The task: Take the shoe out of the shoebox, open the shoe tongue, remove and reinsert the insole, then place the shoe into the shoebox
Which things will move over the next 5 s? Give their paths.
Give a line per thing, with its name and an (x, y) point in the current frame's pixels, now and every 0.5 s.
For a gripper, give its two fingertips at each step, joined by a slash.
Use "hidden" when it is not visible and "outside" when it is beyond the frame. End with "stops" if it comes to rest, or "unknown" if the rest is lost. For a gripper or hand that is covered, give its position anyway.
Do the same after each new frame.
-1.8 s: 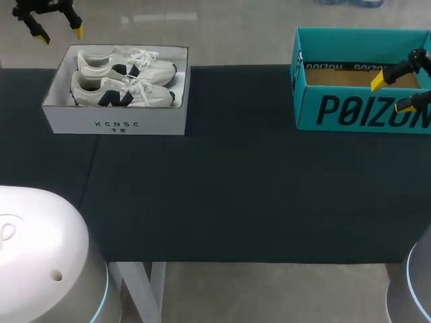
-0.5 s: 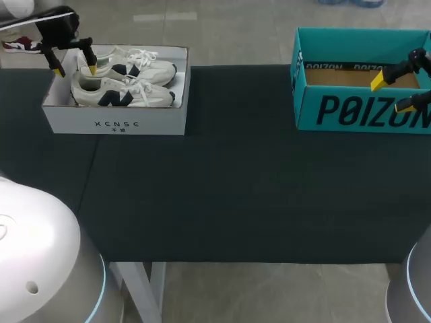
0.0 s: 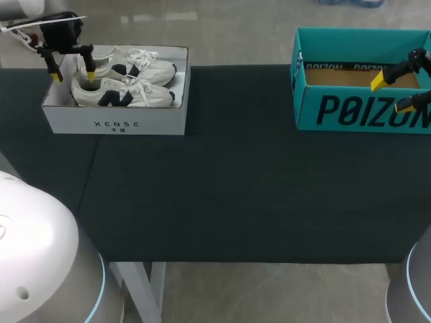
white sneaker with black logo: (123, 93) (123, 93) (123, 93) (125, 92) (121, 80) (117, 52) (123, 23) (133, 20) (159, 45) (209, 93) (252, 137)
robot's left gripper: (64, 81)/(91, 80) (67, 89)/(94, 88) (68, 90)/(92, 90) (74, 93)/(87, 93) (75, 89)/(79, 89) (70, 63)/(73, 63) (82, 26)/(86, 26) (78, 27)/(82, 27) (105, 57)/(109, 57) (152, 100)/(156, 101) (192, 136)/(196, 137)

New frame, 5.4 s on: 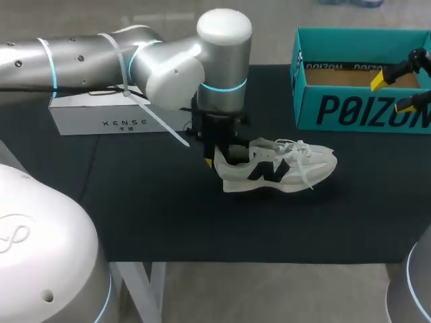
white sneaker with black logo: (274, 166) (275, 170) (270, 170) (265, 171) (265, 172) (263, 175) stops
robot's left gripper: (214, 164)/(218, 165) (215, 172)/(219, 173) (214, 169)/(219, 170) (204, 164)/(209, 166) (205, 167)/(213, 169) (197, 162)/(215, 168) (175, 125)/(204, 140) (162, 108)/(179, 128) (167, 111)/(168, 131) (169, 106)/(170, 126) (165, 110)/(159, 133)

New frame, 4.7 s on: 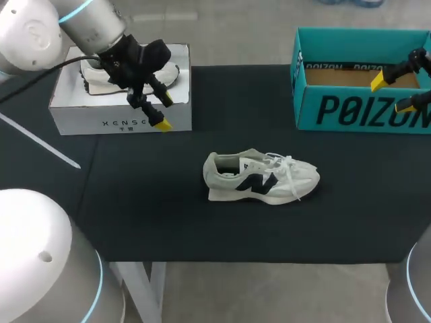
robot's left gripper: (170, 107)/(169, 128) (164, 111)/(158, 134) (179, 97)/(178, 122) (186, 121)/(192, 145) (192, 149)/(189, 176) (193, 149)/(190, 176) (192, 154)/(191, 182) (197, 158)/(198, 183) (208, 167)/(209, 191) (216, 172)/(216, 195) (219, 173)/(221, 197)

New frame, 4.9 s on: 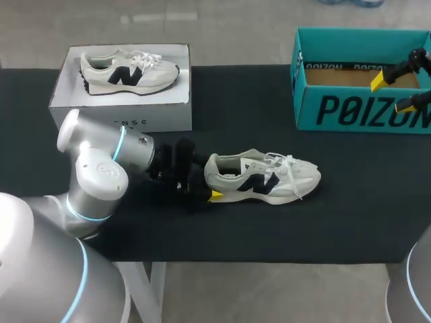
robot's right gripper: (372, 89)/(393, 108) (372, 89)/(393, 108) (372, 89)/(393, 108) (372, 89)/(393, 108) (372, 89)/(393, 108) (371, 90)/(393, 109) (327, 111)/(360, 126) (280, 129)/(315, 137) (250, 144)/(284, 143) (240, 162)/(273, 155) (236, 165)/(268, 159)

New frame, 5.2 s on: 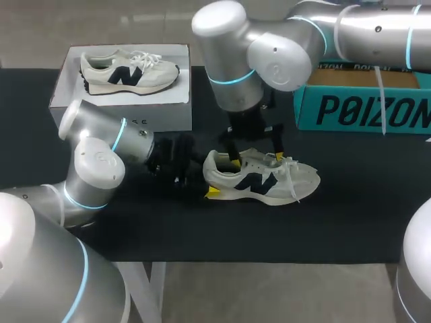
robot's right gripper: (241, 166)/(274, 161) (255, 157)/(279, 154) (264, 153)/(265, 153) (294, 151)/(295, 151) (313, 169)/(315, 169) (292, 165)/(317, 173) (289, 151)/(322, 162) (273, 150)/(305, 160) (275, 159)/(309, 170) (301, 174)/(334, 188) (284, 139)/(317, 153)

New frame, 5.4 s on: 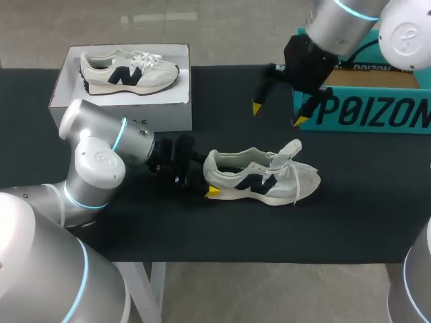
robot's right gripper: (256, 113)/(290, 123) (251, 123)/(278, 125) (262, 115)/(272, 110) (265, 113)/(265, 113) (255, 120)/(255, 120) (251, 131)/(251, 131) (257, 131)/(257, 131) (250, 152)/(250, 152) (243, 167)/(243, 167) (249, 169)/(249, 169) (246, 181)/(247, 172)

